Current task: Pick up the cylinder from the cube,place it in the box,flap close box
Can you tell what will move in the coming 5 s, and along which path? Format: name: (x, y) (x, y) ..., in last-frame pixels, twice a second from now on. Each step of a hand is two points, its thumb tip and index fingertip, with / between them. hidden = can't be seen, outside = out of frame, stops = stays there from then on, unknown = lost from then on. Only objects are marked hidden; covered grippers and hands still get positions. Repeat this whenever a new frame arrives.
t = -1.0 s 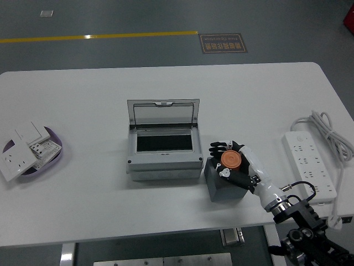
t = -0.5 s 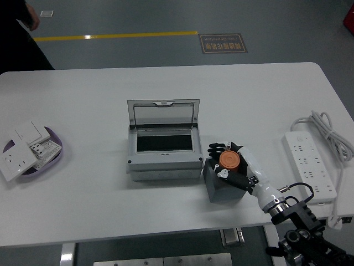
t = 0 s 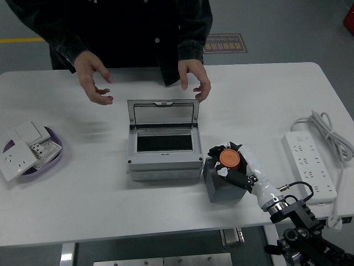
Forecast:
orange cylinder: (230, 161) (219, 137) (169, 133) (162, 135) (166, 135) (163, 147) hidden hidden hidden hidden hidden
transparent hinged box lid: (164, 112) (164, 112) (164, 112) (164, 112) (164, 112) (163, 112) (163, 112) (163, 112) (163, 117) (164, 135) (164, 139)
black and white robot hand: (215, 158)/(210, 150) (205, 141)/(200, 130) (157, 140)/(150, 130) (152, 145)/(146, 133) (156, 143)/(149, 127) (146, 141)/(144, 119) (141, 109)/(144, 90) (150, 106)/(153, 89) (155, 118)/(156, 102) (156, 145)/(156, 121) (199, 108)/(199, 93)
human hand on the left: (111, 81)/(112, 103) (139, 99)/(128, 125) (142, 99)/(130, 124) (143, 99)/(130, 124) (144, 99)/(130, 124) (144, 99)/(130, 124) (144, 99)/(129, 125) (144, 99)/(129, 125) (144, 100)/(129, 126) (123, 92)/(115, 118) outside
human hand on the right: (184, 89)/(197, 100) (179, 99)/(199, 122) (181, 99)/(200, 123) (182, 99)/(200, 123) (182, 99)/(200, 123) (182, 98)/(199, 123) (183, 99)/(200, 123) (183, 99)/(200, 124) (184, 100)/(201, 123) (180, 101)/(195, 116) outside

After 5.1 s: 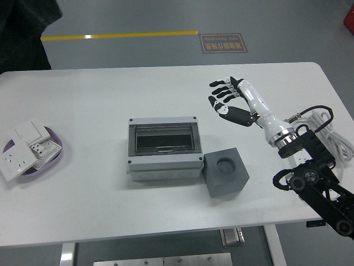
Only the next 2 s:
black and white robot hand: (210, 97)/(210, 85) (294, 90)/(296, 71) (325, 80)/(330, 60) (325, 77)/(329, 55) (326, 78)/(331, 55)

